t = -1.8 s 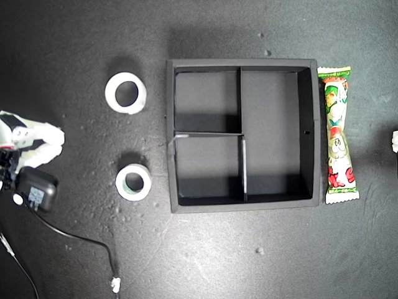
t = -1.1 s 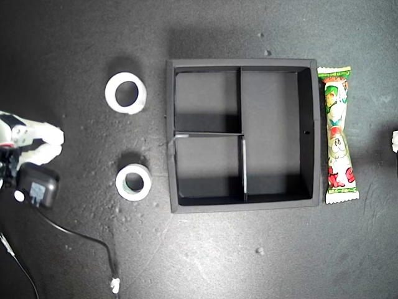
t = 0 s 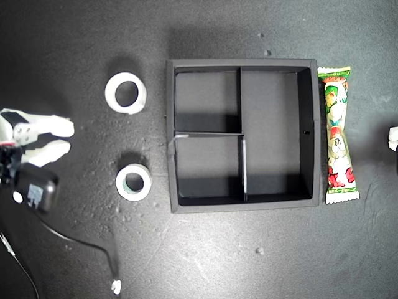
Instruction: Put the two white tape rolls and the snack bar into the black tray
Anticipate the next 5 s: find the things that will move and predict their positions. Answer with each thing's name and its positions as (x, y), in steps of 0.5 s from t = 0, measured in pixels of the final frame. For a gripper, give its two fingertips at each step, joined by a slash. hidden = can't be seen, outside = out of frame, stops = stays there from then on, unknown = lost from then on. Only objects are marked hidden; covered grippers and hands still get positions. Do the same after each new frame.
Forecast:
white tape roll: (126, 93) (126, 93) (124, 91) (122, 89) (120, 86) (156, 89) (192, 93) hidden hidden (190, 101) (188, 102)
robot's left gripper: (62, 145)/(64, 140) (93, 149)/(96, 134) (105, 132)/(113, 116) (112, 113)/(121, 98) (112, 105)/(115, 100) (154, 89)/(156, 86) (179, 117)/(181, 115) (184, 117)/(187, 113) (190, 117)/(196, 109) (153, 152)/(164, 138) (89, 181)/(99, 166)
robot's right gripper: (392, 143)/(392, 143) (378, 135)/(378, 135) (368, 120)/(368, 120) (368, 145)/(368, 134) (381, 140)/(382, 123) (372, 148)/(365, 130) (371, 131)/(366, 117) (355, 139)/(347, 119) (348, 146)/(326, 135) (343, 145)/(323, 135) (343, 150)/(323, 140)

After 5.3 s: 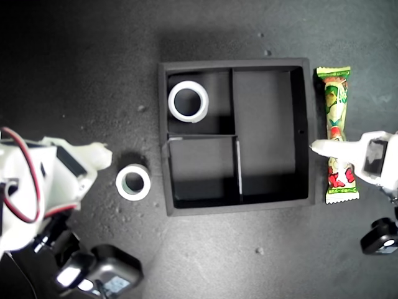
white tape roll: (134, 182) (134, 182) (134, 182) (134, 182) (134, 182) (134, 182) (132, 181) (128, 176) (148, 178) (167, 181) (185, 183)
green wrapped snack bar: (338, 135) (338, 135) (338, 135) (319, 127) (300, 120) (281, 112) (270, 97) (272, 93) (264, 107) stops
robot's left gripper: (83, 181)/(93, 167) (84, 186)/(94, 172) (89, 215)/(100, 202) (93, 243)/(104, 232) (107, 219)/(117, 207) (118, 207)/(128, 195) (120, 201)/(129, 188) (117, 191)/(121, 185) (144, 193)/(148, 189) (174, 190)/(178, 187) (171, 191)/(185, 177)
robot's right gripper: (345, 157)/(322, 146) (362, 153)/(340, 143) (347, 139)/(332, 129) (352, 131)/(351, 129) (329, 117)/(328, 115) (268, 105)/(267, 105) (260, 91)/(259, 91) (267, 89)/(261, 86) (309, 94)/(299, 87) (377, 90)/(377, 89) (385, 95)/(384, 95)

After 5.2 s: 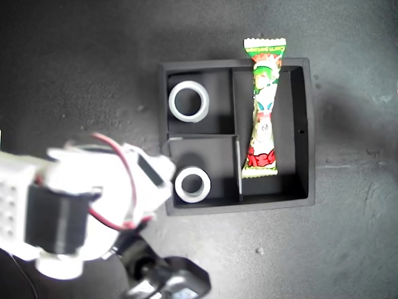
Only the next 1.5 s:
robot's left gripper: (148, 186)/(157, 177) (45, 139)/(45, 138) (43, 145)/(43, 144) (53, 146)/(53, 145)
robot's right gripper: (397, 96)/(397, 95) outside (391, 122)/(391, 122) (385, 124)/(385, 124)

